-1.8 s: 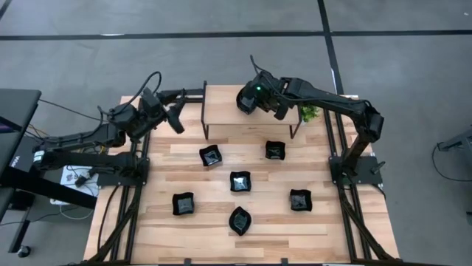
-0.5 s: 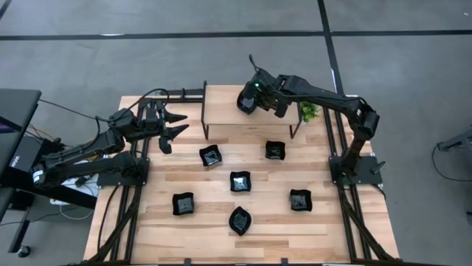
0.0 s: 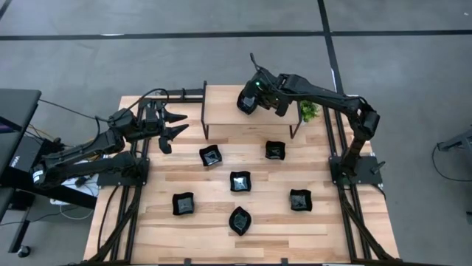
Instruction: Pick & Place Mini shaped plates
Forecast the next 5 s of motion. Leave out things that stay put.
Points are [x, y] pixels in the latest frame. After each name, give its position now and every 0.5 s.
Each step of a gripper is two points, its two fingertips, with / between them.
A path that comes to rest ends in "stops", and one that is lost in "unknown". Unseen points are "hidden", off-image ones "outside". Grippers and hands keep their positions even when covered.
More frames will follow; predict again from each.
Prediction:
robot's left gripper: [187, 117]/[189, 125] [187, 117]/[189, 124] [187, 117]/[188, 124] [187, 117]/[189, 124] [188, 119]/[189, 126] [189, 131]/[187, 138] [189, 135]/[186, 142] stops
robot's right gripper: [256, 102]/[256, 102] [255, 102]/[258, 103] [274, 121]/[277, 121] [288, 153]/[290, 152] [273, 195]/[274, 192] [251, 209]/[253, 207] [248, 214]/[249, 212] [246, 214]/[250, 209] [249, 214]/[253, 209] [247, 214]/[250, 210] [246, 214]/[249, 211]

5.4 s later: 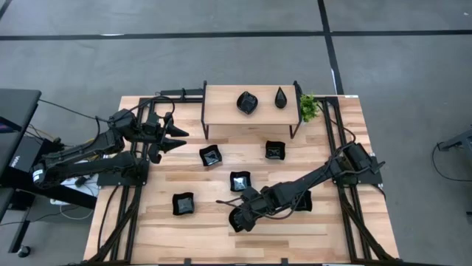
black leaf-shaped plate: [240, 219] [238, 220] [237, 224] [236, 228] stops
robot's right gripper: [246, 215]/[248, 212] [244, 214]/[247, 211] [243, 215]/[246, 212] [244, 228]/[247, 224] [243, 224]/[246, 221] [243, 225]/[246, 222] [243, 223]/[245, 221] stops

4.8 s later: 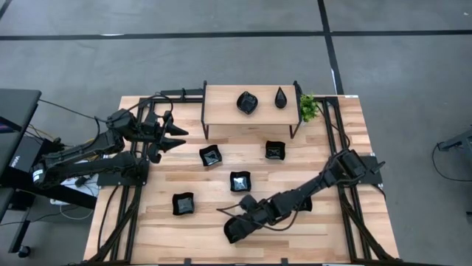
black leaf-shaped plate: [235, 229] [235, 230] [236, 228] [240, 211] [247, 157] [249, 125] [251, 95] [250, 99] stops
robot's right gripper: [240, 225]/[242, 223] [241, 224]/[241, 224] [240, 222]/[240, 221] [245, 203]/[246, 203] [252, 151]/[252, 151] [258, 106]/[258, 106] [254, 88]/[254, 88] [252, 93]/[252, 92] stops

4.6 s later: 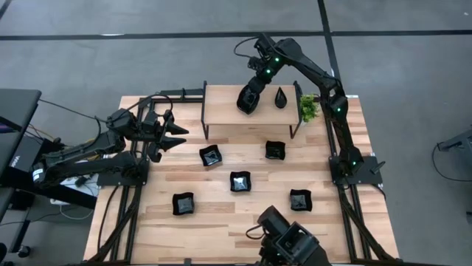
robot's right gripper: [251, 91]/[251, 91] [250, 92]/[250, 92] [248, 92]/[250, 90] [252, 90]/[254, 87] [253, 91]/[255, 88] [257, 88]/[259, 86] [257, 106]/[257, 104] [270, 99]/[271, 97] [274, 141]/[274, 139] [294, 173]/[295, 172] [316, 203]/[318, 203]

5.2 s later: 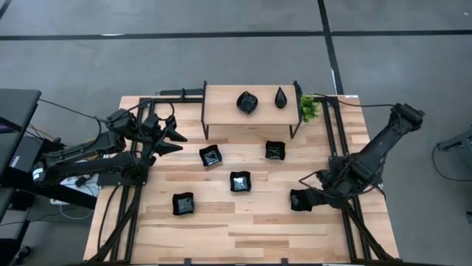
black square plate: [301, 200] [301, 200] [301, 200] [301, 200] [301, 200] [301, 200] [290, 190] [268, 154] [244, 130] [226, 126] [227, 130]
robot's left gripper: [187, 141]/[182, 148] [187, 141]/[182, 148] [187, 141]/[182, 148] [187, 141]/[182, 148] [187, 141]/[182, 148] [187, 141]/[182, 148] [187, 140]/[183, 147] [197, 138]/[194, 143] [201, 128]/[199, 133] stops
robot's right gripper: [316, 204]/[319, 204] [314, 201]/[319, 200] [312, 201]/[319, 200] [308, 203]/[314, 202] [309, 203]/[312, 203] [310, 203]/[311, 203] [302, 196]/[302, 196] [276, 155]/[276, 155] [252, 124]/[252, 124] [235, 122]/[235, 122] [237, 125]/[237, 125]

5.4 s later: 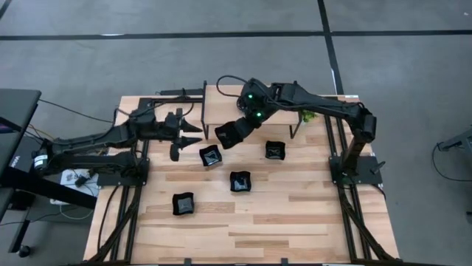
black square plate: [229, 135] [230, 139] [231, 143] [229, 146] [228, 146] [228, 147] [228, 150] [229, 150] [229, 150] [226, 149] [219, 146]
robot's left gripper: [203, 131]/[202, 139] [206, 139]/[204, 147] [217, 144]/[213, 152] [219, 145]/[215, 153] [219, 145]/[216, 153] [219, 150]/[216, 159] [221, 150]/[217, 158] [222, 152]/[218, 158] [220, 155]/[220, 156] [221, 155]/[221, 155] [212, 159]/[212, 159]
robot's right gripper: [237, 132]/[237, 132] [239, 143]/[239, 143] [239, 142]/[239, 142] [238, 144]/[238, 144] [236, 145]/[236, 145] [236, 145]/[236, 145] [236, 149]/[236, 149] [236, 149]/[236, 149] [236, 149]/[236, 149] [234, 147]/[236, 146] [236, 139]/[238, 138]

